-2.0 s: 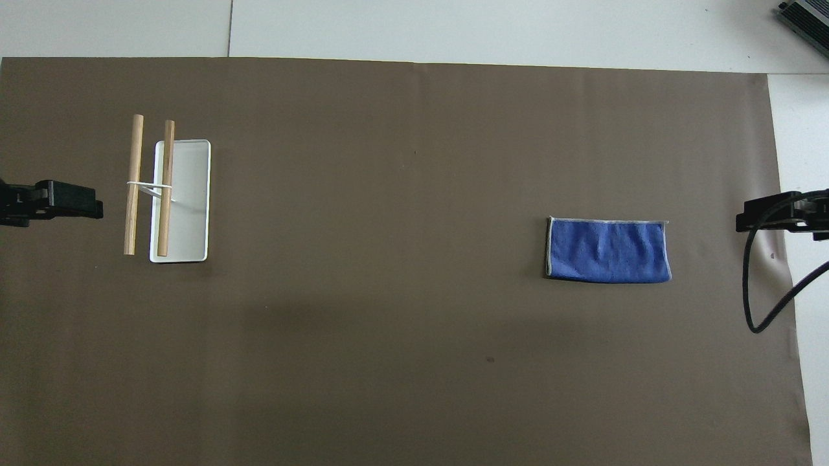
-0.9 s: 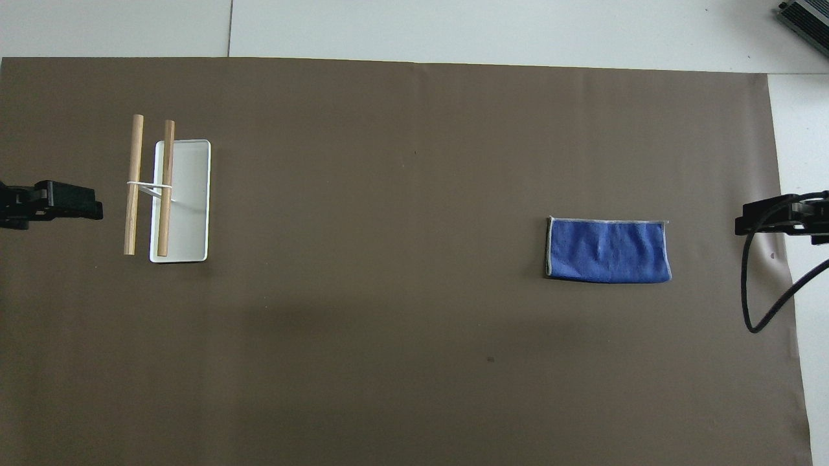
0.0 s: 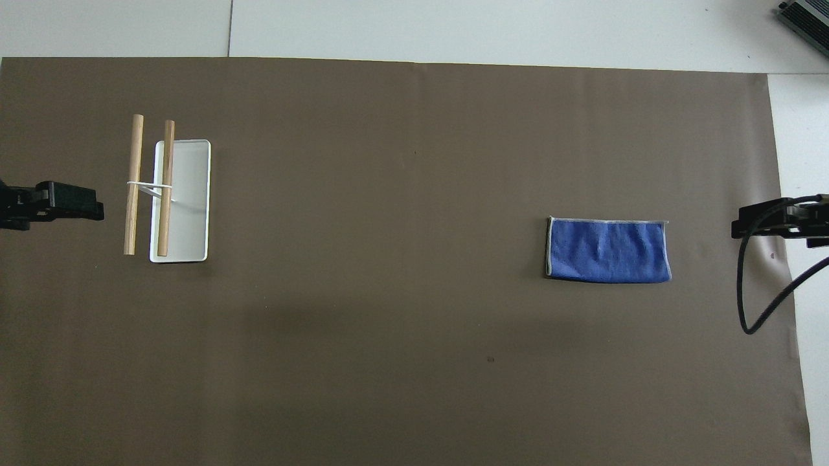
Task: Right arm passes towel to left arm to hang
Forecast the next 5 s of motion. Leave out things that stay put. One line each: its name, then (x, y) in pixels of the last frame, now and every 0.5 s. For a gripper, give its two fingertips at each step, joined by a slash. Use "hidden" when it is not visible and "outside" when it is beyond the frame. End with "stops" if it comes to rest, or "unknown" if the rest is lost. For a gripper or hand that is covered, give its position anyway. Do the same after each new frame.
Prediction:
blue towel: (609, 251) (609, 251) (609, 251) (609, 251) (609, 251) (608, 249) (603, 242) (592, 234) (463, 217) (356, 216) (311, 213)
robot's left gripper: (94, 211)/(24, 220) (94, 211)/(24, 220) (95, 211)/(25, 221) (95, 211)/(25, 221) (96, 212)/(26, 222) (96, 212)/(26, 222) (97, 213)/(27, 223) (106, 209)/(38, 228) (115, 184)/(59, 224) (129, 165)/(98, 224) (174, 166)/(160, 230)
robot's right gripper: (777, 230)/(711, 222) (670, 220)/(618, 218) (636, 234)/(591, 235) (638, 245)/(595, 248) (637, 248)/(596, 252) (622, 247)/(607, 249) (614, 233)/(612, 234) (574, 217)/(572, 217) (469, 205)/(468, 203) (376, 200)/(376, 198) (326, 200)/(326, 197)

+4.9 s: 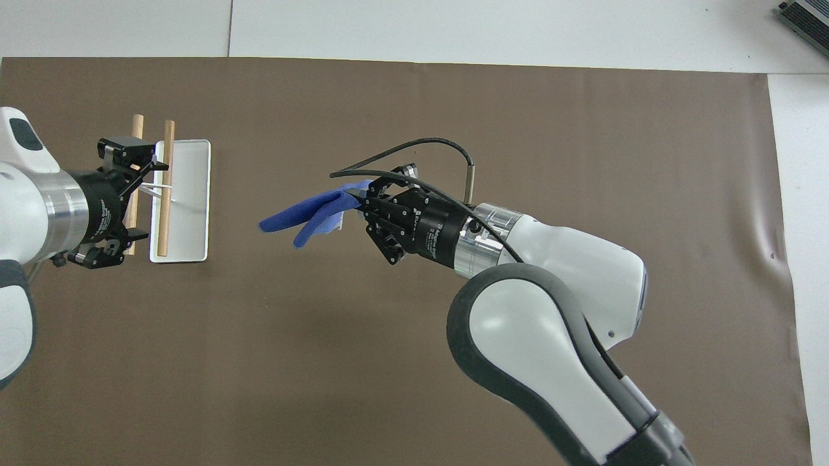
blue towel: (315, 214) (284, 212) (280, 212) (280, 212) (280, 212) (282, 211) (281, 214) (281, 216) (278, 231) (253, 237) (240, 239)
robot's left gripper: (168, 167)/(153, 230) (210, 169)/(204, 235) (232, 170)/(230, 236) (239, 173)/(238, 238) (242, 181)/(242, 229) (247, 201)/(247, 211) (247, 205)/(247, 207) (246, 205)/(245, 206) (244, 205)/(243, 206) (222, 201)/(221, 202) (197, 194)/(195, 195)
robot's right gripper: (333, 199)/(333, 196) (315, 197)/(315, 194) (313, 198)/(313, 195) (313, 197)/(313, 195) (313, 198)/(313, 195) (307, 202)/(307, 199) (306, 203)/(306, 200) (308, 207)/(309, 193) (357, 208)/(350, 158) (427, 182)/(402, 150) (469, 162)/(430, 150)

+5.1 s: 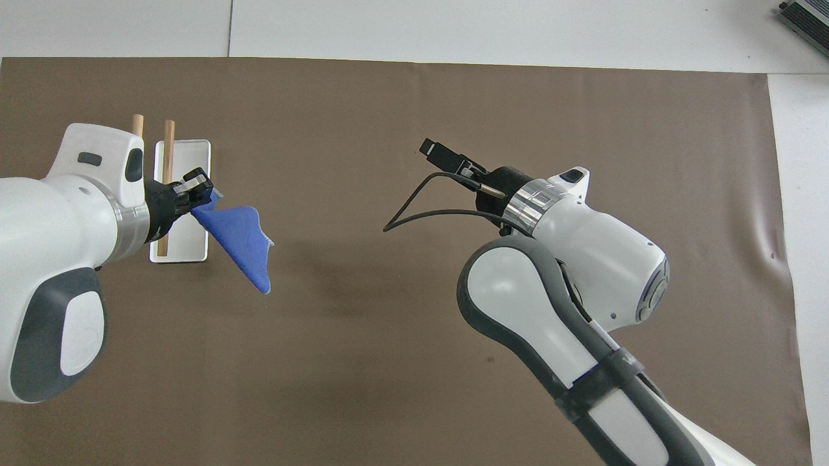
blue towel: (238, 239) (220, 217) (198, 204) (186, 193) (171, 185) (157, 186) (152, 190) (150, 194) (151, 198) (153, 204) (156, 213)
robot's left gripper: (197, 192)/(196, 192) (178, 169)/(177, 170) (165, 157)/(164, 158) (150, 145)/(149, 146) (126, 140)/(124, 140) (113, 144)/(112, 145) (100, 156)/(99, 156) (91, 179)/(89, 179) (101, 204)/(99, 204) (95, 194)/(94, 194) (104, 206)/(103, 207)
robot's right gripper: (479, 160)/(438, 153) (543, 159)/(497, 173) (623, 148)/(568, 169) (685, 157)/(618, 169) (760, 173)/(684, 172) (810, 202)/(733, 192) (806, 220)/(733, 207) (807, 220)/(734, 206) (818, 226)/(747, 214) stops

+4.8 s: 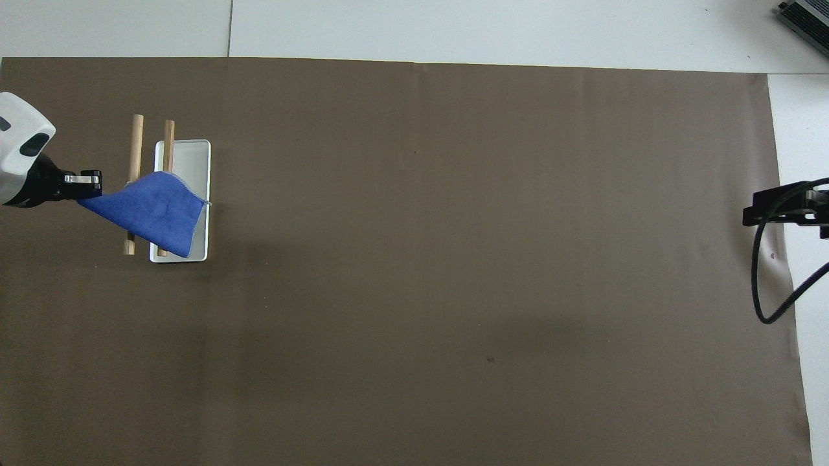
robot's left gripper: (96, 197)/(95, 197) (112, 216)/(111, 217) (117, 231)/(112, 231) (128, 223)/(79, 225) (114, 218)/(58, 216) (104, 204)/(47, 205) (89, 199)/(29, 200) (89, 207)/(26, 206) (85, 217)/(20, 214) (79, 219)/(6, 215) (65, 220)/outside

